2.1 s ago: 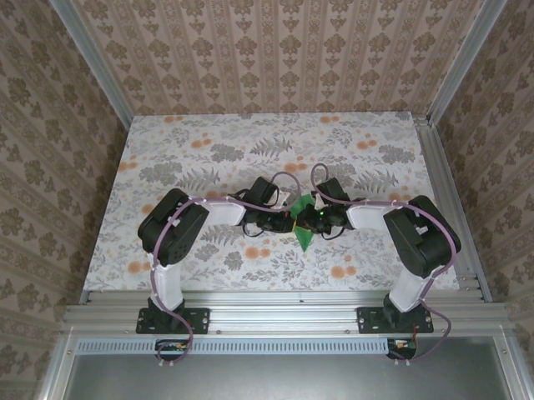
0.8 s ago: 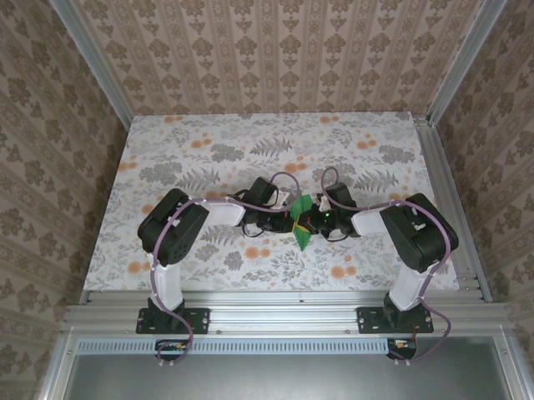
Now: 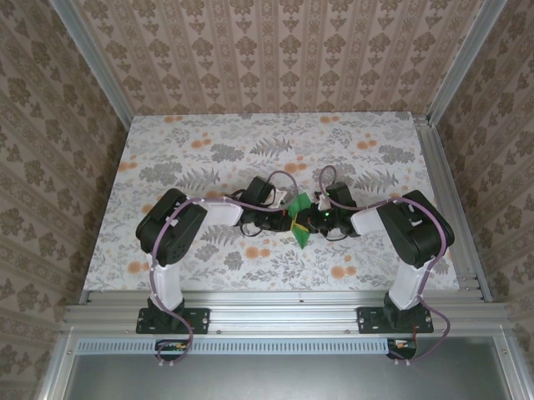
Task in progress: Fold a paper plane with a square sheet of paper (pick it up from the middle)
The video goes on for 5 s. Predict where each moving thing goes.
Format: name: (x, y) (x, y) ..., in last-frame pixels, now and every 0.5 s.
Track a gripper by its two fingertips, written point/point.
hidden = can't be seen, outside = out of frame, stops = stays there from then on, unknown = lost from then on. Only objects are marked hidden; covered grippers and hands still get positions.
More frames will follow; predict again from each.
robot's left gripper: (291, 227)/(291, 227) (288, 221)/(289, 222) (281, 209)/(286, 209) (293, 210)/(295, 210) (292, 218)/(293, 218) stops
robot's right gripper: (293, 223)/(295, 225) (291, 221)/(295, 224) (293, 222)/(295, 224) (295, 224)/(295, 224) (295, 224)/(295, 224) (297, 226)/(297, 227) (302, 236)/(303, 236) (299, 234)/(300, 235) (299, 232)/(300, 233) (298, 233)/(299, 233) (295, 233)/(295, 234)

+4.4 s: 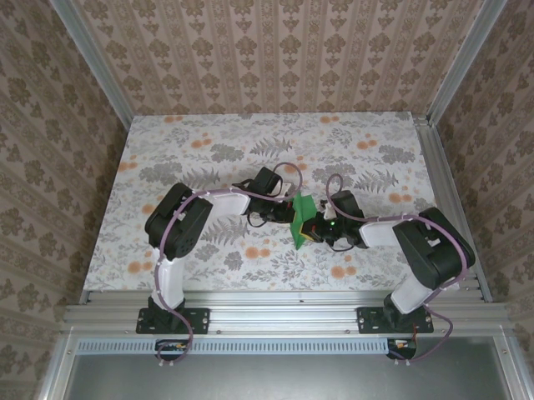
robot's right gripper: (299, 232)/(299, 233) (295, 233)/(295, 233) (294, 234)/(295, 234) (295, 235)/(295, 236) (296, 237)/(296, 237) (297, 237)/(297, 238) (297, 238)/(297, 238) (297, 239)/(298, 240) (297, 241)/(298, 241) (300, 249)/(301, 249) (295, 241)/(295, 241)

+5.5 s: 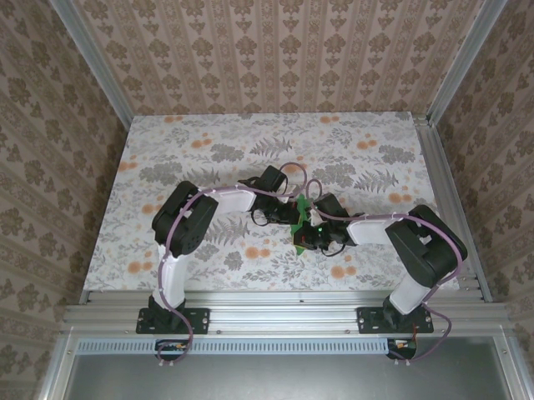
robot's left gripper: (296, 224)/(296, 224) (296, 224)/(296, 224) (296, 224)/(296, 224) (297, 223)/(297, 223) (297, 223)/(297, 223) (294, 213)/(296, 213) (299, 233)/(301, 233) (298, 237)/(299, 237) (296, 239)/(296, 239) stops
robot's right gripper: (293, 244)/(293, 245) (297, 255)/(297, 256) (306, 246)/(306, 246) (303, 223)/(303, 223) (302, 222)/(303, 223) (302, 221)/(303, 222) (301, 221)/(302, 221) (302, 221)/(302, 221) (302, 212)/(303, 213) (297, 218)/(298, 218) (296, 218)/(296, 218)

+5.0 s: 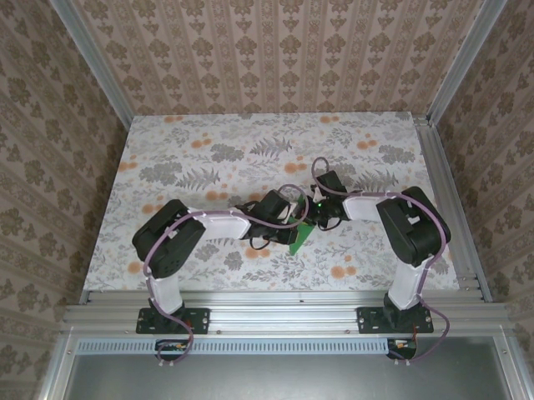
green paper: (301, 222) (299, 220) (297, 217) (296, 217) (295, 219) (295, 220) (295, 219) (295, 218) (293, 215) (291, 212) (289, 208)
robot's left gripper: (294, 238)/(294, 238) (291, 239)/(291, 239) (288, 237)/(288, 237) (288, 239)/(288, 239) (287, 240)/(288, 241) (285, 227)/(289, 229) (272, 226)/(279, 228) (271, 227)/(279, 229) (275, 230)/(283, 231) (275, 228)/(283, 229) (261, 220)/(275, 221)
robot's right gripper: (296, 218)/(296, 218) (296, 210)/(296, 211) (296, 198)/(296, 198) (302, 185)/(303, 186) (307, 187)/(312, 190) (293, 208)/(300, 213) (288, 215)/(296, 220) (291, 213)/(300, 219) (286, 213)/(294, 219) (281, 220)/(287, 224) (283, 215)/(283, 216)

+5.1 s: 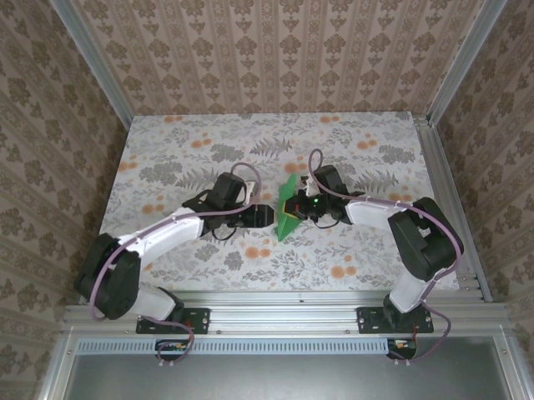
green paper: (289, 208) (280, 184) (278, 173) (279, 176) (262, 177) hidden (256, 196) (278, 215) (285, 222) stops
robot's left gripper: (256, 218)/(272, 218) (255, 217)/(269, 210) (267, 207)/(274, 202) (273, 200)/(274, 199) (268, 202)/(268, 202) (230, 204)/(231, 204) (252, 217)/(252, 218) (274, 232)/(277, 241) (273, 217)/(287, 232) (235, 222)/(253, 224) (242, 226)/(258, 225)
robot's right gripper: (282, 211)/(283, 212) (274, 189)/(274, 190) (271, 180)/(271, 181) (271, 182)/(271, 182) (277, 179)/(281, 186) (311, 183)/(319, 191) (318, 190)/(328, 198) (319, 192)/(330, 201) (314, 206)/(326, 213) (291, 227)/(301, 229) (280, 235)/(283, 235)

